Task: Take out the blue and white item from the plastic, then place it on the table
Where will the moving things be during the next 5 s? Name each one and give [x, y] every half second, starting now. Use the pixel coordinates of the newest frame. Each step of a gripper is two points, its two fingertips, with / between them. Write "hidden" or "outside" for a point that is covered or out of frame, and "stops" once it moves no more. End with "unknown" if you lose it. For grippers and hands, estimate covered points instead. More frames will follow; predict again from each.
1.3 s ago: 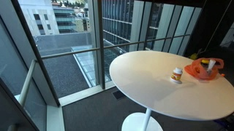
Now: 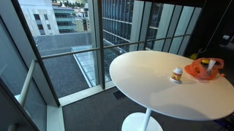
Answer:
gripper: outside/[224, 46] [229, 44]/[214, 43] [233, 47]/[215, 45] [233, 48]/[214, 45] [230, 50]/[212, 48] [230, 57]/[213, 54] [232, 65]/[214, 61] [226, 71]/[209, 67] [217, 71]/[201, 68] [213, 73]/[198, 70] [208, 72]/[201, 70]

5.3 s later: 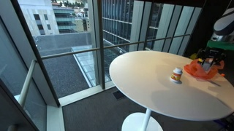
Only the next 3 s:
blue and white box: [206, 67] [206, 60] [203, 63] [199, 68] [196, 73] [196, 78] [196, 78]
gripper: [210, 66]/[203, 65] [211, 59]/[204, 57] [209, 63]/[201, 62] [204, 68]/[197, 67] [201, 75]/[194, 74] [204, 77]/[193, 76] [216, 72]/[201, 71]

